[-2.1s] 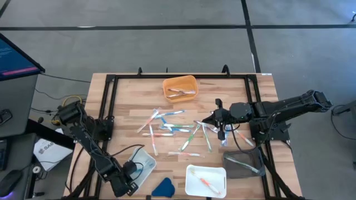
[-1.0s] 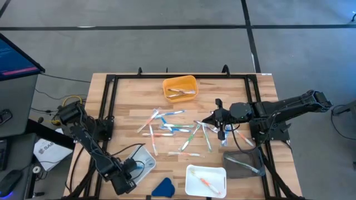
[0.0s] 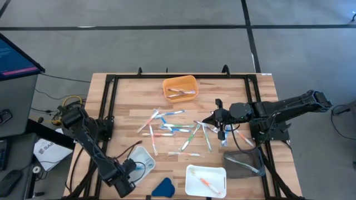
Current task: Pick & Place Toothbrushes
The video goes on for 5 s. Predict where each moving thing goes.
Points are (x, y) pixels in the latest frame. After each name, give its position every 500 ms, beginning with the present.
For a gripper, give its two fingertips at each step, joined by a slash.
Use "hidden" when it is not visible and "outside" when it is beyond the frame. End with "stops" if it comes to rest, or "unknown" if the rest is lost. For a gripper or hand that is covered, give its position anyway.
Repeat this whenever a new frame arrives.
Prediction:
robot's left gripper: (124, 177)/(124, 177) (121, 170)/(121, 170) (118, 170)/(118, 170) (116, 167)/(116, 167) (119, 166)/(119, 166) (125, 160)/(125, 160) (149, 150)/(149, 150) (160, 142)/(160, 142) (163, 138)/(163, 138) (165, 137)/(165, 137) (168, 110)/(168, 110)

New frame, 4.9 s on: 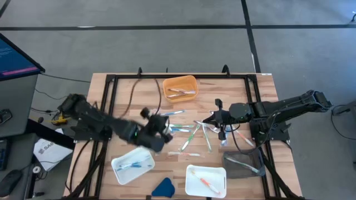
robot's left gripper: (168, 116)/(168, 116) (175, 108)/(175, 108) (179, 97)/(179, 97) (184, 88)/(184, 88) (186, 88)/(186, 88) (187, 88)/(187, 88) (187, 91)/(187, 91) stops
robot's right gripper: (202, 122)/(202, 121) (200, 107)/(200, 107) (201, 85)/(201, 85) (206, 71)/(206, 71) (202, 81)/(202, 81) (200, 88)/(200, 88) (199, 85)/(199, 85) (196, 93)/(196, 93) (196, 93)/(196, 93) (195, 96)/(195, 96) (195, 97)/(195, 97)

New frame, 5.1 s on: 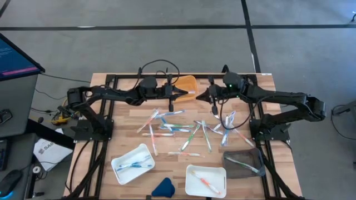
robot's left gripper: (188, 93)/(188, 93) (175, 79)/(175, 79) (160, 83)/(160, 83) (156, 99)/(156, 99) (151, 127)/(151, 127) (150, 129)/(150, 130) (149, 131)/(149, 131) stops
robot's right gripper: (195, 98)/(195, 98) (200, 107)/(200, 107) (201, 124)/(201, 124) (205, 132)/(205, 132) (206, 140)/(206, 140) (206, 141)/(208, 138) (205, 141)/(210, 134) (205, 139)/(210, 133) (206, 141)/(211, 136) (199, 139)/(204, 135) (196, 138)/(201, 134)

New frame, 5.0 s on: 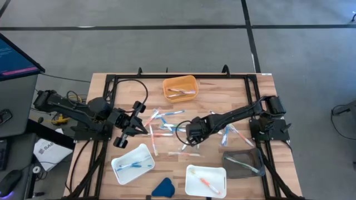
green toothbrush: (200, 133) (200, 133) (200, 135) (202, 138) (214, 140) (233, 157) (239, 163) stops
green toothbrush: (190, 138) (190, 138) (188, 141) (182, 150) (174, 166) stops
orange toothbrush: (185, 154) (185, 154) (185, 157) (184, 165) (183, 173) stops
green toothbrush: (179, 126) (179, 126) (177, 126) (172, 126) stops
blue toothbrush: (175, 129) (175, 129) (174, 130) (170, 131) stops
robot's right gripper: (196, 138)/(201, 134) (197, 137)/(203, 133) (197, 139)/(202, 136) (203, 142)/(203, 142) (218, 138)/(218, 138) (235, 156)/(236, 155) (242, 164)/(243, 163) (243, 167)/(243, 166) stops

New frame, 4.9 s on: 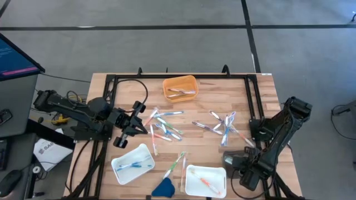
robot's left gripper: (148, 133)/(148, 133) (148, 133)/(148, 133) (148, 133)/(148, 133) (148, 133)/(148, 133) (148, 133)/(148, 133) (148, 133)/(148, 133) (145, 139)/(145, 139) (140, 147)/(140, 147) (142, 146)/(142, 146) stops
robot's right gripper: (242, 169)/(242, 166) (241, 168)/(242, 166) (239, 165)/(240, 163) (240, 161)/(241, 159) (222, 148)/(224, 146) (203, 152)/(204, 150) (201, 153)/(202, 151) (201, 153)/(201, 150) (201, 147)/(201, 145) (200, 144)/(200, 142) (199, 142)/(200, 140)

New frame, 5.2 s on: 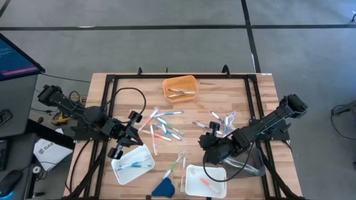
robot's left gripper: (143, 145)/(143, 145) (153, 120)/(153, 120) (155, 77)/(155, 77) (160, 69)/(160, 69) (161, 71)/(161, 71) (161, 71)/(161, 71) (161, 71)/(161, 71) (163, 77)/(163, 77) stops
robot's right gripper: (199, 140)/(199, 138) (196, 126)/(196, 124) (196, 103)/(196, 101) (195, 93)/(195, 91) (189, 107)/(189, 105) (193, 112)/(193, 110) (206, 119)/(206, 118) (210, 126)/(211, 122) (208, 130)/(210, 122) stops

